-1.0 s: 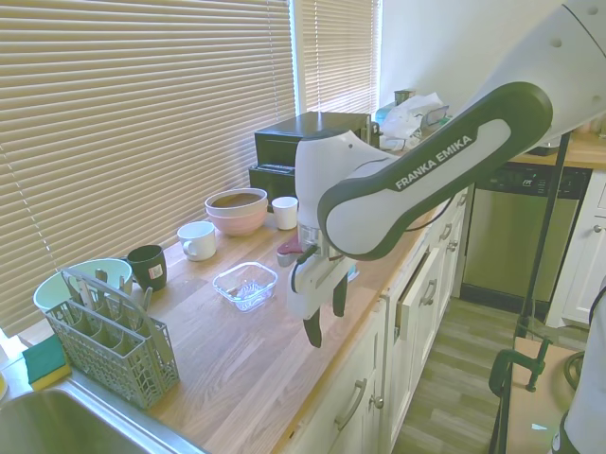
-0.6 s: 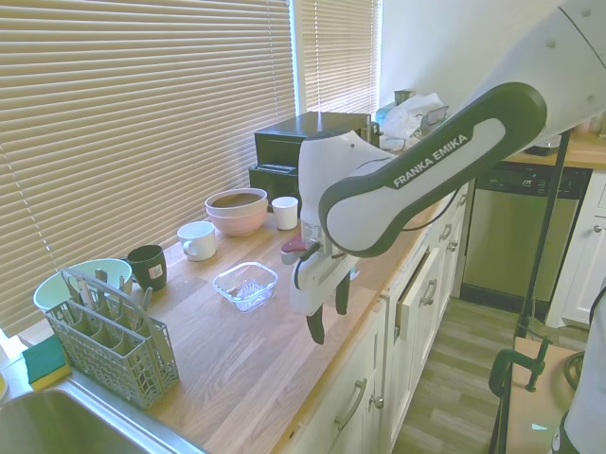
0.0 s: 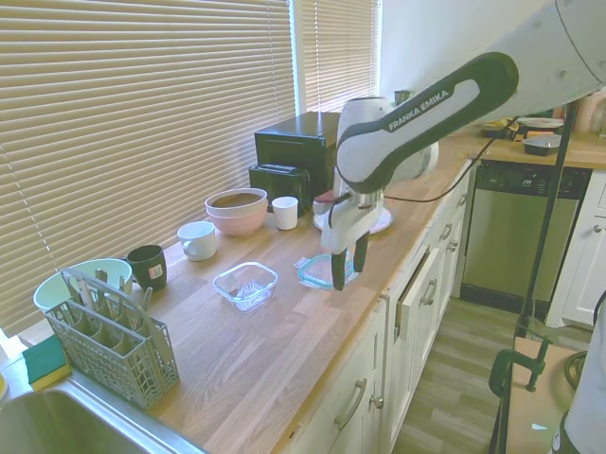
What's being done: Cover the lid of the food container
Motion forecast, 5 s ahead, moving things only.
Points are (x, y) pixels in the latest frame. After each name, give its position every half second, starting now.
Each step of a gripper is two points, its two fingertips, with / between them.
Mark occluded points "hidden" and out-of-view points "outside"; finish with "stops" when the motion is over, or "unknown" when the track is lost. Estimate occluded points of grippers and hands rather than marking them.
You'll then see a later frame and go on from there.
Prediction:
clear lid with teal rim: (326, 271) (326, 271) (326, 271) (326, 271) (326, 271) (323, 274) (321, 276) (318, 279) (319, 279) (317, 271) (307, 256)
gripper: (357, 271)/(340, 287) (356, 249)/(340, 260) (356, 247)/(344, 252) (350, 249)/(339, 252) (342, 256)/(331, 258) (339, 261)/(327, 262) (338, 262)/(328, 264) (337, 265)/(332, 266) (336, 266)/(335, 266) (334, 250)/(334, 250) (325, 217)/(325, 217)

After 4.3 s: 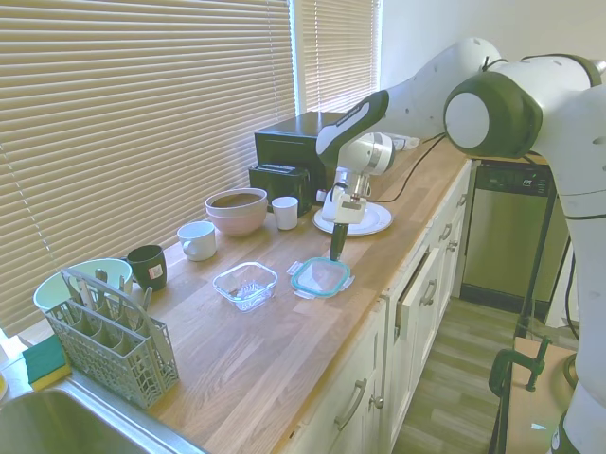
clear lid with teal rim: (320, 276) (310, 261) (300, 246) (287, 239) (274, 239) (258, 250) (244, 259) (238, 267) (237, 275) stops
gripper: (335, 260)/(335, 260) (329, 225)/(329, 225) (308, 209)/(308, 209) (286, 209)/(286, 209) (270, 210)/(270, 210) (247, 230)/(247, 230) (229, 240)/(229, 240) (214, 256)/(214, 256) (208, 277)/(208, 277) (210, 283)/(210, 283) (210, 283)/(210, 283)

